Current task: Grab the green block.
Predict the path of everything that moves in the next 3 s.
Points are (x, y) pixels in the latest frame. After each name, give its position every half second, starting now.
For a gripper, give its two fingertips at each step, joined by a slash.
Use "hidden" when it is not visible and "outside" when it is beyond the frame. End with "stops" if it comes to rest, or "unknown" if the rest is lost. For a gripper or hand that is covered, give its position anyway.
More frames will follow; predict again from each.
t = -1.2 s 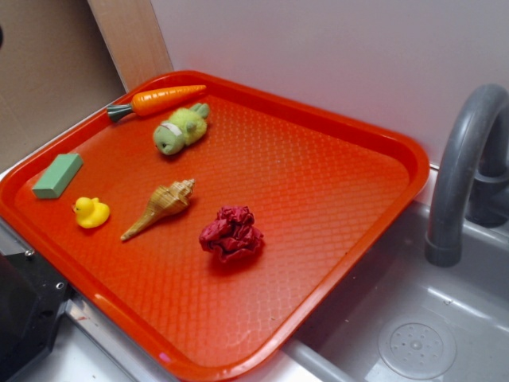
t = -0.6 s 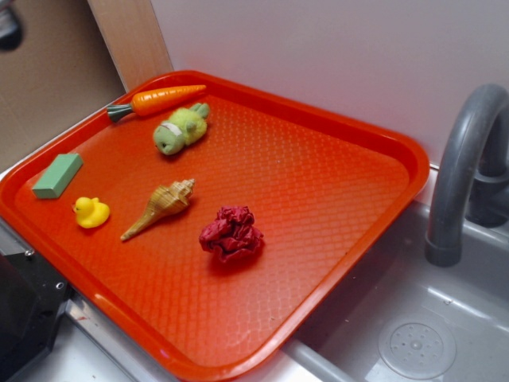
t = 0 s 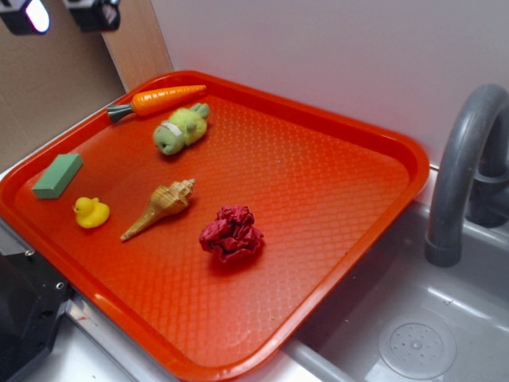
green block: (58, 176) (58, 176) (58, 176) (58, 176) (63, 180) (62, 130) (61, 81)
gripper: (31, 33)/(100, 30) (17, 92)/(82, 103) (36, 144)/(92, 160) (35, 158)/(88, 171) (49, 174)/(97, 181) (54, 119)/(101, 133) (59, 65)/(105, 84)

